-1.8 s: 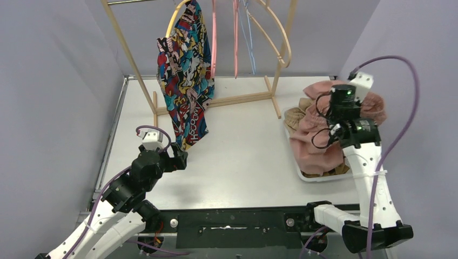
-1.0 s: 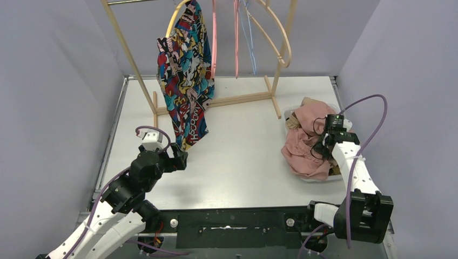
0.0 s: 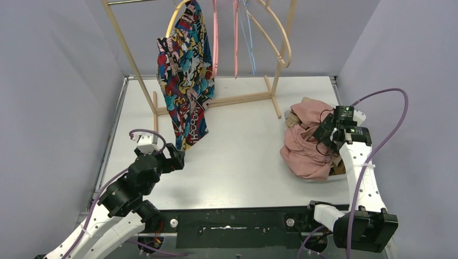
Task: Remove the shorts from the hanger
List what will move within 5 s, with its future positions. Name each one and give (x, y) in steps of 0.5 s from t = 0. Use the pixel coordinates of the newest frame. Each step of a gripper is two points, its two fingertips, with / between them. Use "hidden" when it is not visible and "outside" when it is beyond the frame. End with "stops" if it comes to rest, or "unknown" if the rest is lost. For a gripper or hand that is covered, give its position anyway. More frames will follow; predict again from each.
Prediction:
robot's left gripper: (164, 154)/(183, 152) (164, 154)/(183, 152) (165, 154)/(184, 153) (165, 154)/(184, 153) (164, 154)/(183, 153) (165, 154)/(184, 153) (162, 152)/(181, 150) (161, 138)/(182, 135) (163, 113)/(187, 111) (144, 78)/(162, 74) (156, 51)/(168, 51)
robot's right gripper: (318, 138)/(334, 149) (323, 122)/(337, 134) (310, 146)/(321, 155) (328, 117)/(344, 131) (314, 136)/(328, 148) (309, 139)/(323, 151) (320, 119)/(338, 132) (314, 126)/(333, 136) (302, 136)/(320, 144) (296, 140)/(313, 147) (292, 137)/(309, 142)

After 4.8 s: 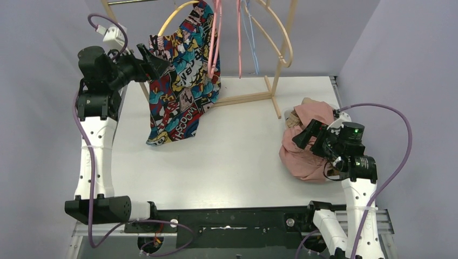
colorful comic-print shorts: (184, 77) (187, 77) (190, 76) (188, 81) (186, 82) (187, 78) (188, 80) (189, 96) (189, 112) (196, 126) (204, 138)
yellow hanger: (180, 20) (179, 18) (177, 17) (175, 17) (172, 17) (172, 14) (173, 22) (175, 51) (176, 79) (193, 108) (212, 135)
robot's left gripper: (153, 63)/(169, 62) (168, 52)/(170, 52) (174, 53)/(176, 53) (173, 48)/(175, 48) (170, 50)/(173, 50) (170, 48)/(172, 48) (175, 41)/(178, 42) (174, 65)/(176, 65) (175, 108)/(177, 108) (189, 145)/(190, 145) (205, 160)/(206, 161)
robot's right gripper: (293, 138)/(310, 145) (293, 136)/(310, 140) (292, 136)/(309, 140) (293, 137)/(310, 141) (293, 137)/(310, 142) (293, 137)/(311, 143) (293, 138)/(310, 144) (292, 139)/(309, 145) (291, 134)/(307, 138) (285, 132)/(298, 134) (271, 136)/(282, 137)

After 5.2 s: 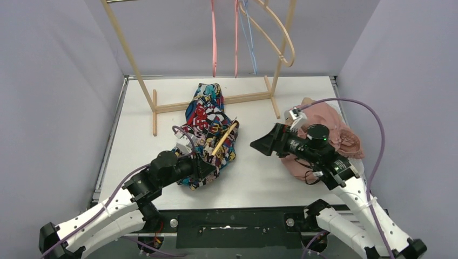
colorful comic-print shorts: (207, 139) (208, 143) (209, 145) (210, 144) (214, 142) (219, 145) stops
yellow hanger: (224, 140) (235, 147) (237, 150) (237, 149) (241, 143) (250, 145) stops
robot's left gripper: (214, 167)/(216, 167) (225, 175)/(226, 176) (228, 178)/(229, 179) (227, 177)/(228, 178) (226, 176)/(230, 179) (215, 169)/(227, 175) (231, 172)/(238, 176) (227, 170)/(236, 175) (231, 170)/(237, 173) (227, 165)/(236, 169) (235, 169)/(235, 169)
robot's right gripper: (251, 144)/(263, 144) (236, 147)/(248, 152) (232, 142)/(241, 149) (229, 147)/(234, 153) (233, 145)/(234, 146) (239, 149)/(240, 149) stops

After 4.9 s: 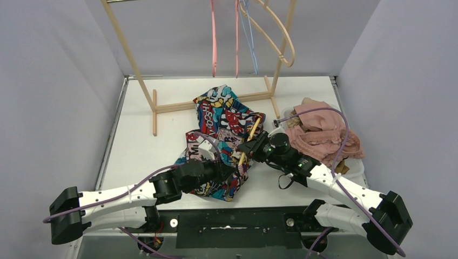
colorful comic-print shorts: (220, 144) (222, 141) (226, 138) (225, 138) (224, 138) (224, 137) (224, 137) (222, 138) (219, 140) (213, 142) (209, 145)
yellow hanger: (250, 142) (252, 140) (252, 142) (246, 146) (243, 149) (242, 150) (242, 149) (231, 141) (220, 136) (213, 134) (200, 143)
robot's left gripper: (235, 168)/(235, 169) (230, 172)/(230, 172) (227, 182)/(227, 182) (226, 192)/(226, 192) (219, 188)/(219, 188) (215, 174)/(225, 175) (231, 180)/(240, 184) (235, 179)/(236, 180) (221, 165)/(222, 165) (221, 162)/(222, 162) (206, 172)/(206, 173)
robot's right gripper: (238, 147)/(239, 148) (243, 139)/(244, 140) (249, 132)/(250, 133) (245, 128)/(245, 129) (244, 127)/(244, 128) (236, 131)/(237, 132) (239, 132)/(239, 133) (239, 131)/(241, 134) (235, 150)/(247, 156) (223, 160)/(223, 160) (232, 153)/(242, 156)

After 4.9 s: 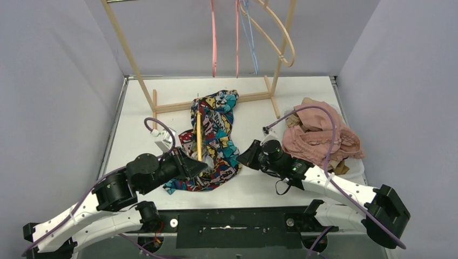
yellow hanger: (199, 140) (205, 152) (192, 156) (184, 121) (176, 85) (149, 87) (134, 70) (157, 72) (183, 76) (189, 66) (176, 44)
robot's left gripper: (206, 165)/(207, 165) (209, 184)/(210, 184) (189, 188)/(189, 188) (182, 158)/(183, 159) (201, 135)/(202, 135) (186, 141)/(187, 142) (198, 113)/(199, 113) (206, 106)/(207, 106) (213, 113)/(213, 113) (196, 96)/(197, 96) (185, 78)/(186, 78)
robot's right gripper: (236, 159)/(237, 159) (212, 141)/(226, 141) (233, 134)/(238, 136) (232, 137)/(239, 139) (240, 136)/(248, 139) (239, 140)/(247, 143) (238, 142)/(246, 145) (244, 144)/(252, 147) (244, 146)/(253, 149) stops

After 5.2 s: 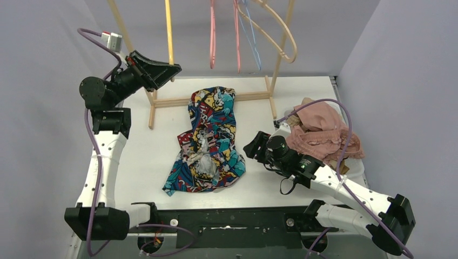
yellow hanger: (170, 34) (166, 37) (162, 40) (159, 41) (157, 38) (158, 34) (159, 32) (158, 30) (159, 30) (161, 32) (160, 38)
robot's left gripper: (180, 66)/(180, 66) (177, 60)/(177, 61) (171, 57)/(171, 57) (172, 68)/(172, 68) (170, 71)/(170, 71) (169, 61)/(169, 61) (167, 56)/(167, 56) (164, 50)/(164, 50) (165, 54)/(165, 54) (167, 53)/(167, 53) (171, 67)/(168, 65)

